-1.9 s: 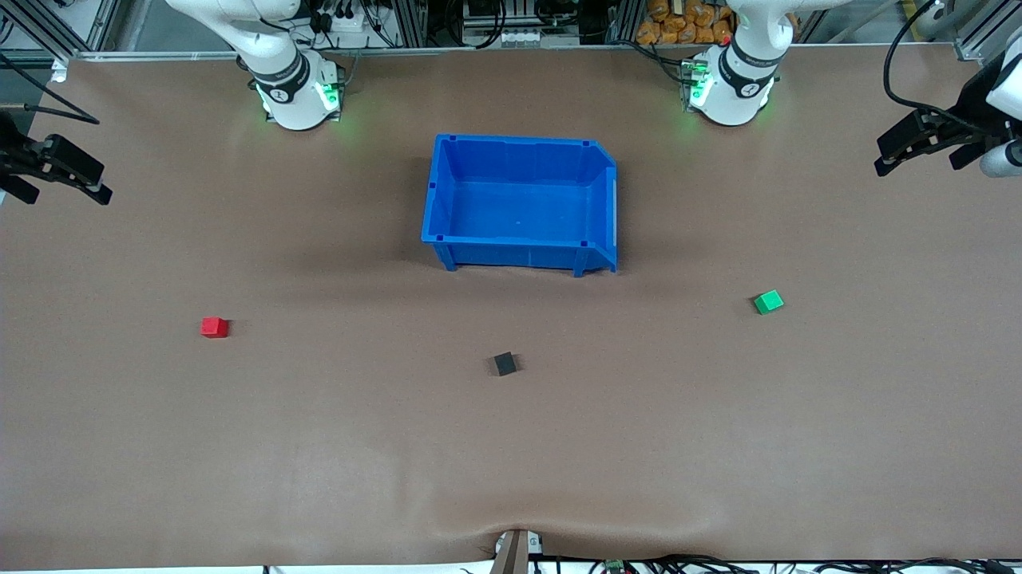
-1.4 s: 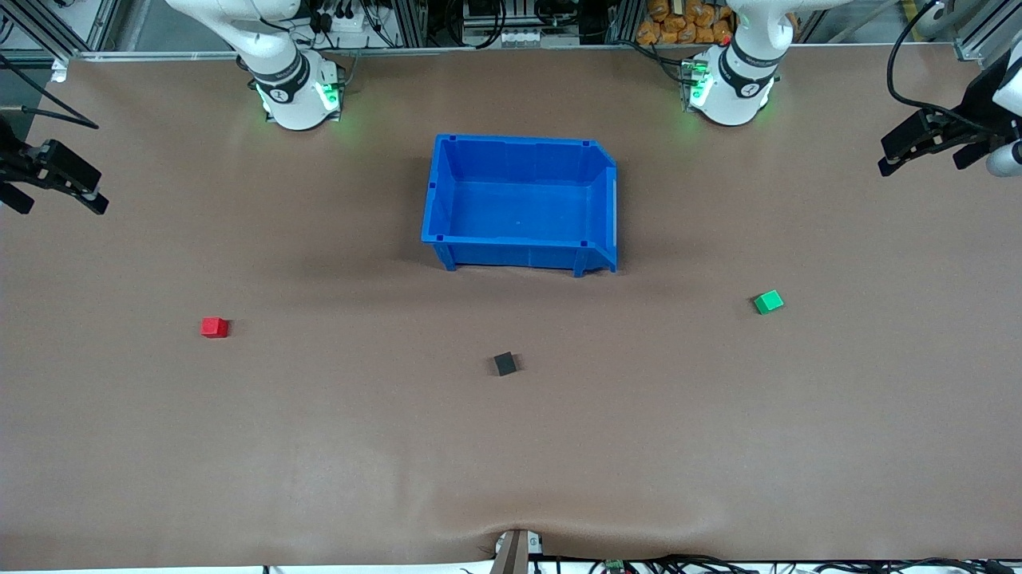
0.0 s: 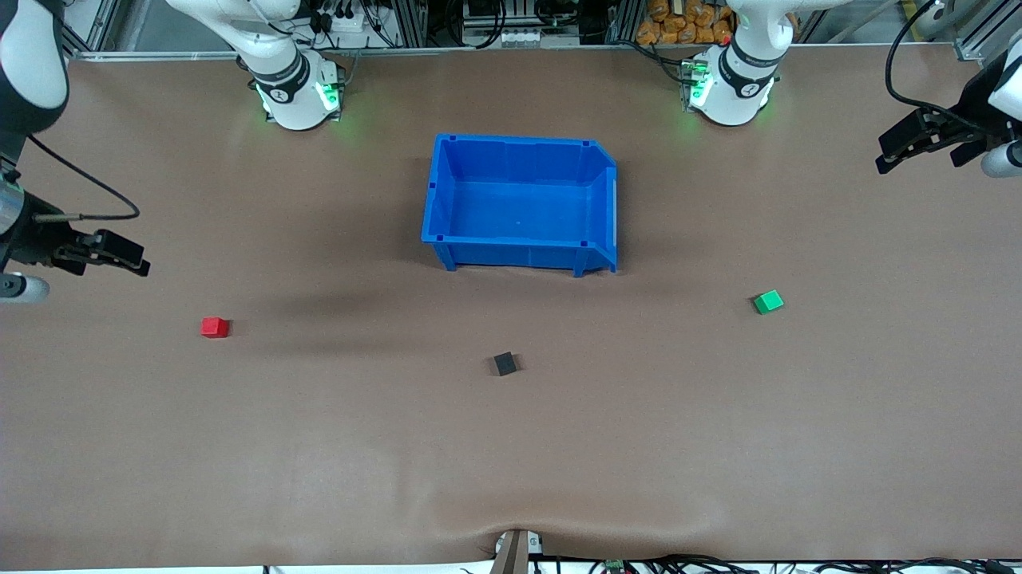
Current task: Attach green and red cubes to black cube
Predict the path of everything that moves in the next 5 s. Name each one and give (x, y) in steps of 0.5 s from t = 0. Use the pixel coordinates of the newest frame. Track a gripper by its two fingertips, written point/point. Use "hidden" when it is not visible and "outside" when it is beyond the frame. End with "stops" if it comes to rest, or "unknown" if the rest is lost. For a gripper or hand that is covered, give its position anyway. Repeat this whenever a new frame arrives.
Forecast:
robot's left gripper: (885, 172)/(955, 163) (885, 172)/(954, 163) (883, 172)/(952, 163) (882, 174)/(951, 164) (891, 182)/(959, 171) (883, 233)/(943, 220) (857, 268)/(908, 252) (820, 301)/(859, 278) (789, 318)/(823, 295) (777, 314)/(814, 295) (771, 318)/(807, 300)
robot's right gripper: (86, 269)/(145, 270) (92, 273)/(149, 275) (102, 267)/(157, 269) (98, 268)/(153, 270) (89, 276)/(146, 278) (121, 272)/(172, 272) (154, 279)/(200, 281) (165, 324)/(208, 324) (151, 374)/(195, 367) (162, 359)/(203, 347) (181, 345)/(218, 335)

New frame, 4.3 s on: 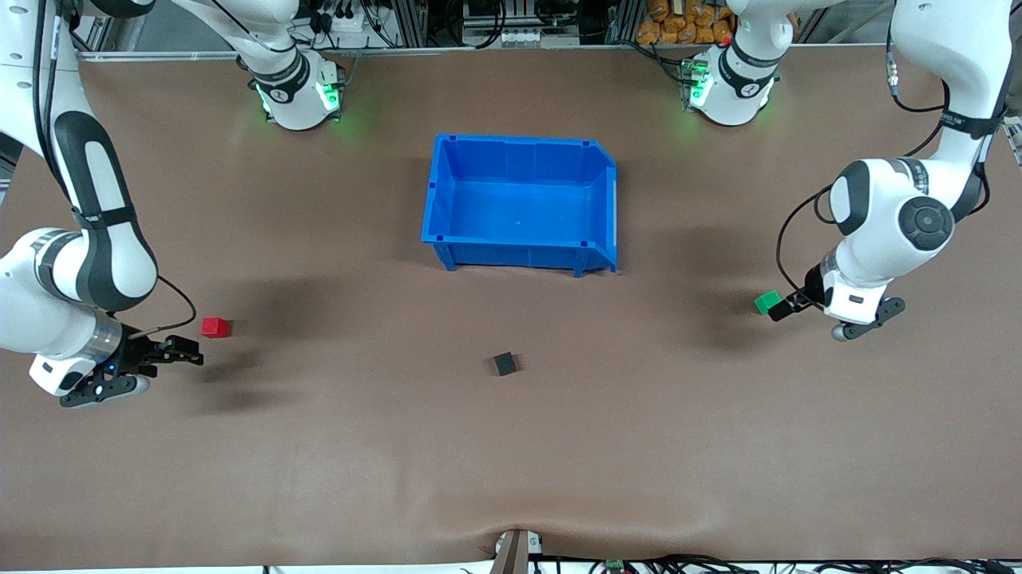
red cube: (214, 327) (214, 327) (216, 327) (223, 322) (230, 315) (256, 314) (302, 316) (332, 312) (335, 314) (329, 322) (342, 332)
green cube: (768, 301) (768, 301) (768, 301) (768, 301) (770, 301) (770, 304) (752, 321) (703, 344) (651, 359) (606, 368) (580, 365)
robot's left gripper: (779, 317)/(813, 297) (776, 315)/(813, 298) (767, 316)/(802, 299) (765, 313)/(795, 299) (767, 312)/(789, 301) (770, 313)/(785, 305) (761, 333)/(773, 322) (708, 355)/(714, 340) (655, 378)/(657, 361) (613, 378)/(613, 360) (586, 370)/(584, 352)
robot's right gripper: (155, 372)/(199, 361) (172, 346)/(210, 336) (190, 345)/(226, 334) (209, 335)/(224, 330) (220, 323)/(232, 318) (252, 324)/(262, 321) (294, 323)/(306, 329) (329, 314)/(339, 329) (338, 303)/(343, 324) (317, 317)/(317, 340) (332, 319)/(333, 342)

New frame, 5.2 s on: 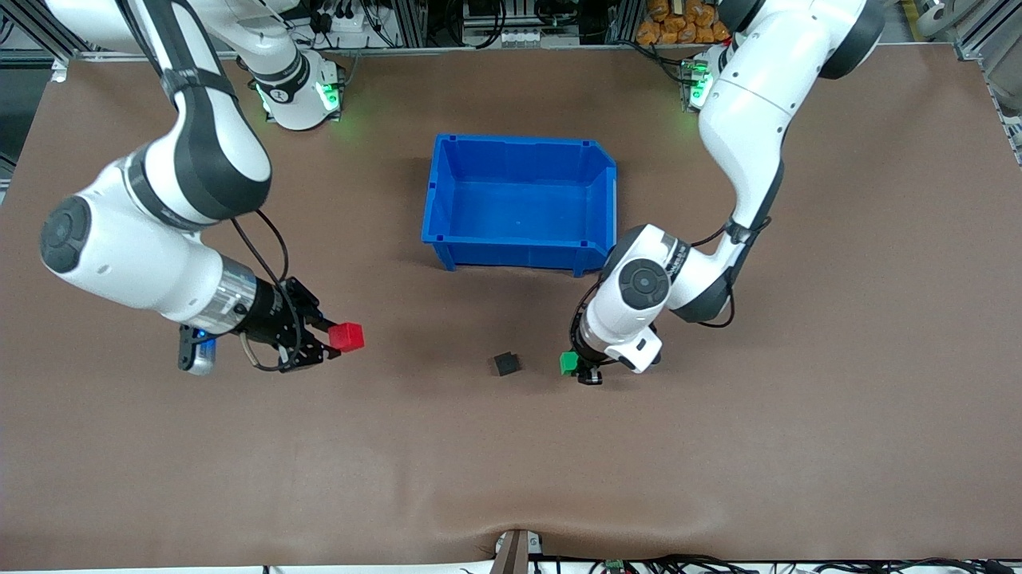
red cube: (347, 336) (385, 347) (422, 351) (464, 357) (490, 362) (492, 364) (490, 365) (492, 363) (493, 353) (487, 340) (487, 340)
green cube: (570, 364) (552, 367) (540, 366) (531, 363) (528, 363) (529, 364) (525, 363) (527, 362) (527, 350) (521, 338) (521, 338)
black cube: (505, 364) (505, 364) (505, 364) (507, 364) (511, 364) (511, 365) (509, 365) (509, 363) (511, 352) (503, 340) (503, 340)
robot's left gripper: (579, 370)/(576, 352) (562, 376)/(558, 358) (549, 373)/(545, 355) (537, 369)/(534, 352) (535, 369)/(531, 352) (536, 369)/(532, 352) (533, 370)/(530, 353) (534, 368)/(531, 351) (535, 357)/(532, 340) (528, 347)/(527, 327) (542, 365)/(541, 322)
robot's right gripper: (334, 330)/(336, 353) (372, 345)/(374, 366) (410, 345)/(412, 366) (458, 347)/(460, 366) (484, 360)/(486, 377) (484, 362)/(486, 378) (472, 366)/(473, 397) (410, 378)/(416, 421) (306, 377)/(325, 419) (197, 347)/(229, 378) (104, 293)/(152, 293)

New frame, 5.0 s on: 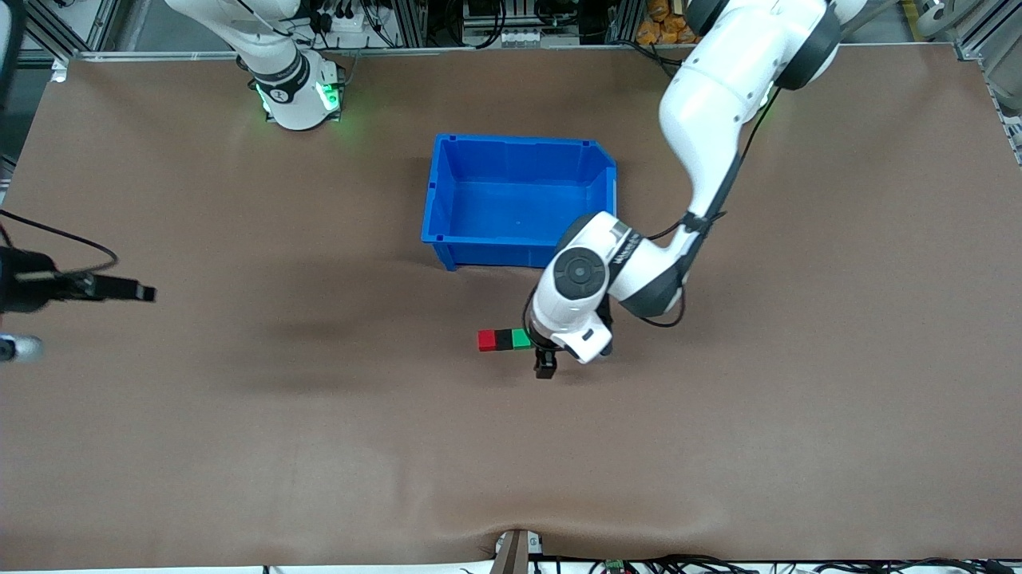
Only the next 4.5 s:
robot's left gripper: (541, 364)/(540, 321) (612, 365)/(628, 316) (738, 295)/(777, 251) (854, 236)/(914, 207) (916, 191)/(983, 170) (905, 190)/(971, 171) (883, 175)/(951, 160) (881, 159)/(953, 151) (887, 157)/(960, 149) (891, 154)/(965, 147)
robot's right gripper: (108, 295)/(155, 296) (82, 272)/(132, 267) (81, 274)/(134, 270) (1, 211)/(68, 206) (32, 203)/(100, 198) (19, 189)/(89, 184) (3, 199)/(77, 194) (12, 200)/(86, 194) stops

